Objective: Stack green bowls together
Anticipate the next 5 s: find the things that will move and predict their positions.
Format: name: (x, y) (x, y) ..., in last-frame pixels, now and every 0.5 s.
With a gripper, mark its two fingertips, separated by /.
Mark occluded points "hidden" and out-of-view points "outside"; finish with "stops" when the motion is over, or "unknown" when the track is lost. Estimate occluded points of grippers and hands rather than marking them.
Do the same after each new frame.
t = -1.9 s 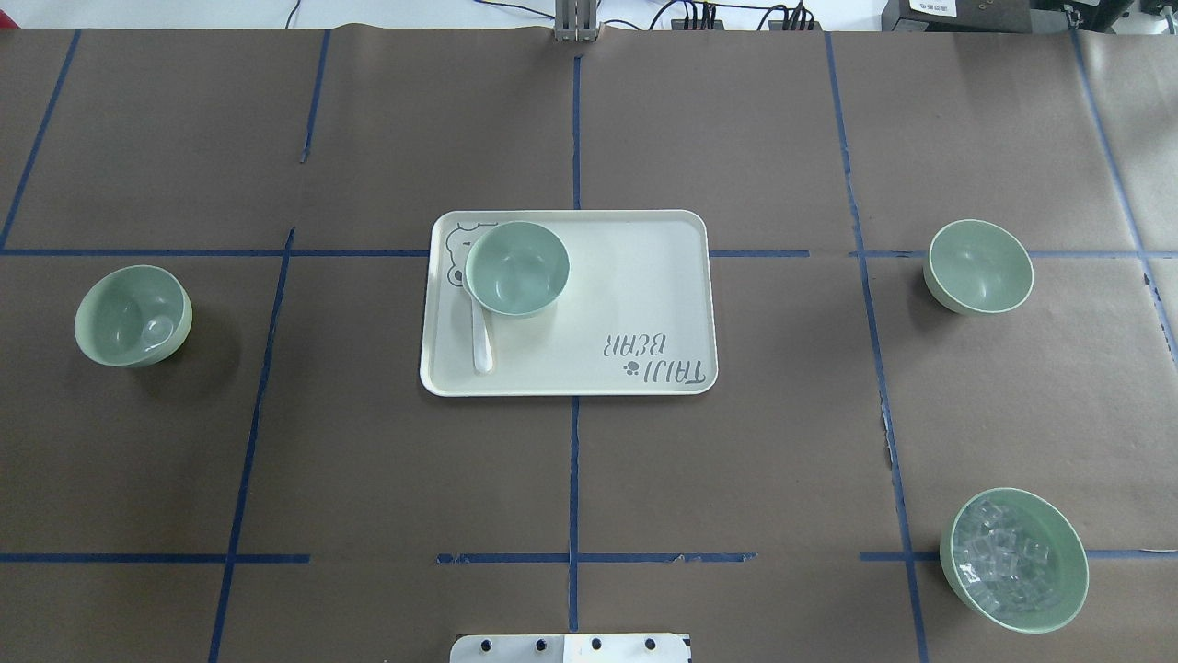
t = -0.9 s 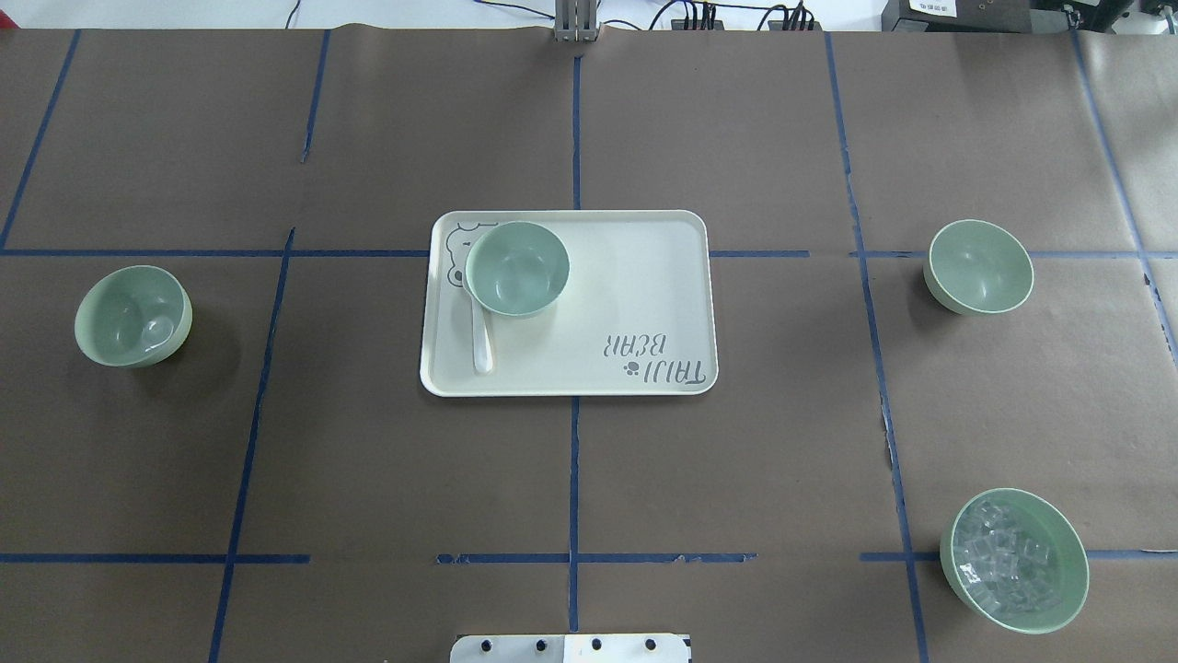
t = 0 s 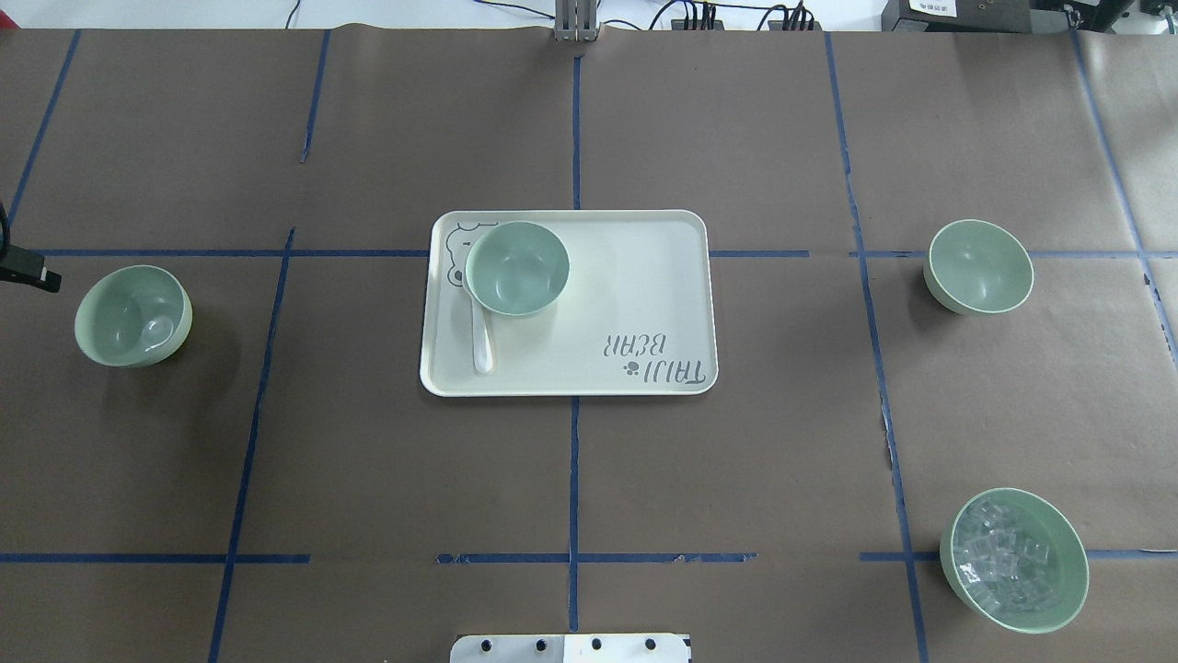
pale green bowl: (133, 315) (133, 315) (133, 315) (133, 315) (135, 315) (125, 279) (162, 208) (223, 168) (292, 162) (358, 163) (410, 173)
robot's left gripper: outside/(51, 288) (31, 317)/(96, 311) (40, 327)/(103, 322) (66, 330)/(101, 327) (89, 327)/(92, 327) (66, 284)/(69, 283) (104, 222)/(108, 221) (195, 205)/(198, 203) (274, 201)/(277, 199) (308, 201)/(311, 199) (387, 227)/(389, 224)
robot's right gripper: outside outside outside outside outside outside (1133, 236)/outside (1043, 254)/(1105, 257) (1010, 266)/(1071, 268) (1001, 278)/(1047, 278) (1006, 270)/(1009, 270)

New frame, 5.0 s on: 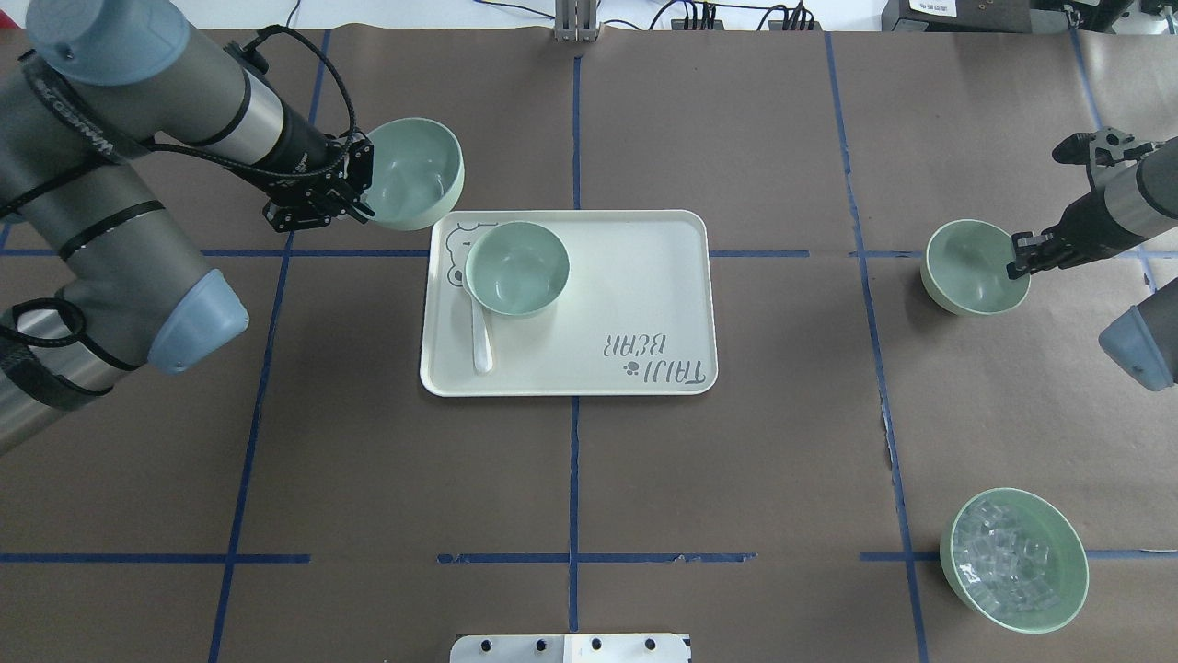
pale green bowl: (410, 173) (497, 221) (519, 245) (515, 263) stops
pale green bowl: (976, 267) (974, 219) (980, 191) (966, 171) (828, 145) (669, 200) (573, 225) (539, 226) (523, 238) (516, 254) (517, 253)
robot's left gripper: (387, 227)/(389, 224) (454, 264)/(456, 261) (473, 283)/(477, 279) (433, 287)/(477, 251) (334, 235)/(403, 199) (224, 191)/(300, 173) (149, 179)/(229, 171) (100, 178)/(181, 173) (67, 164)/(149, 161) (56, 167)/(138, 164) (42, 171)/(124, 169)
robot's right gripper: (1006, 270)/(1009, 270) (1005, 231)/(1008, 231) (1014, 205)/(1017, 205) (999, 183)/(1002, 184) (878, 161)/(881, 162) (705, 217)/(708, 218) (614, 247)/(617, 248) (586, 242)/(589, 243) (572, 250)/(575, 251) (551, 240)/(573, 246) (541, 210)/(609, 232)

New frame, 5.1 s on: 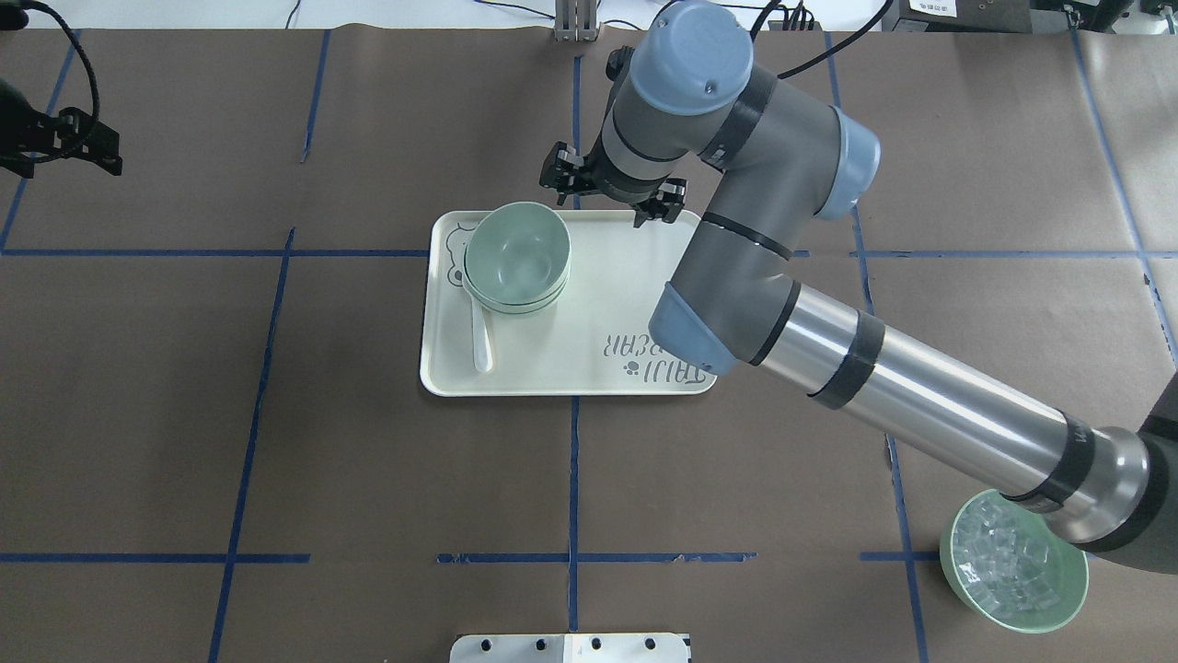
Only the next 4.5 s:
robot's left gripper: (27, 171)/(109, 170) outside outside outside outside outside outside stops
robot's right gripper: (565, 201)/(634, 221) (762, 193)/(837, 190) (1018, 198)/(1087, 181) outside outside outside outside outside outside outside

